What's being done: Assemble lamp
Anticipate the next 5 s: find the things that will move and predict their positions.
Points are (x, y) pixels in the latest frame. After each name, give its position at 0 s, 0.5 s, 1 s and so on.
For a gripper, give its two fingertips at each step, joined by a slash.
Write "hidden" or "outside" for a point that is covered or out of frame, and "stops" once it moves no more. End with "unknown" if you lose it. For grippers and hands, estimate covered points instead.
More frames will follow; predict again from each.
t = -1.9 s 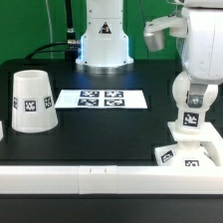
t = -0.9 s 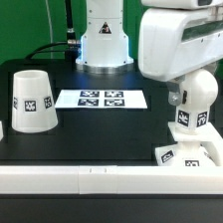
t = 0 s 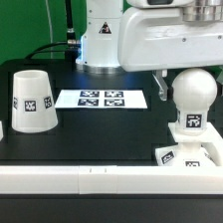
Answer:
gripper: (173, 98)/(212, 95) (172, 95)/(215, 97) (178, 92)/(215, 100) (182, 92)/(214, 101) (174, 94)/outside (172, 97)/outside (174, 101)/(218, 92) (179, 103)/(210, 91) (195, 105)/(202, 91) (206, 106)/(195, 91) (203, 105)/(188, 93)

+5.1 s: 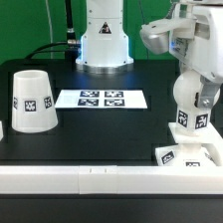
white lamp bulb: (195, 100) (195, 99) (195, 99) (190, 95) (184, 92) (177, 88) stops
white square lamp base: (190, 152) (190, 152) (187, 150) (178, 148) (174, 144) (172, 141) stops
gripper: (203, 105)/(189, 93) (195, 105)/(195, 93) (185, 102)/(204, 93) (175, 97)/(208, 92) (163, 95)/(205, 94) (152, 69)/(200, 67) (132, 49)/(180, 48) (105, 41)/(152, 40) (72, 42)/(118, 40) (46, 47)/(87, 44) (38, 56)/(78, 52)

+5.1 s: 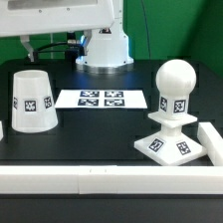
white conical lampshade: (33, 102) (33, 102) (33, 102) (38, 101) (42, 100) (75, 63) (90, 49) (121, 26) (157, 11) (165, 20) (180, 42)
gripper: (38, 61)/(77, 57) (34, 71)/(73, 67) (34, 81)/(72, 77) (49, 81)/(57, 80) (58, 77)/(61, 77) (98, 32)/(101, 32) (102, 29)/(104, 29) outside outside outside (203, 16)/(206, 16)

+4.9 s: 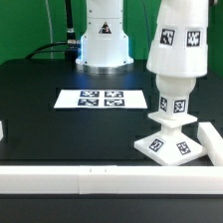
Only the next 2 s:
white conical lampshade: (180, 38) (179, 60) (176, 73) (173, 86) (172, 94)
gripper: (202, 9)/(205, 8) (199, 30)/(202, 30) (190, 36)/(206, 33) (178, 33)/(220, 25) (180, 17)/outside

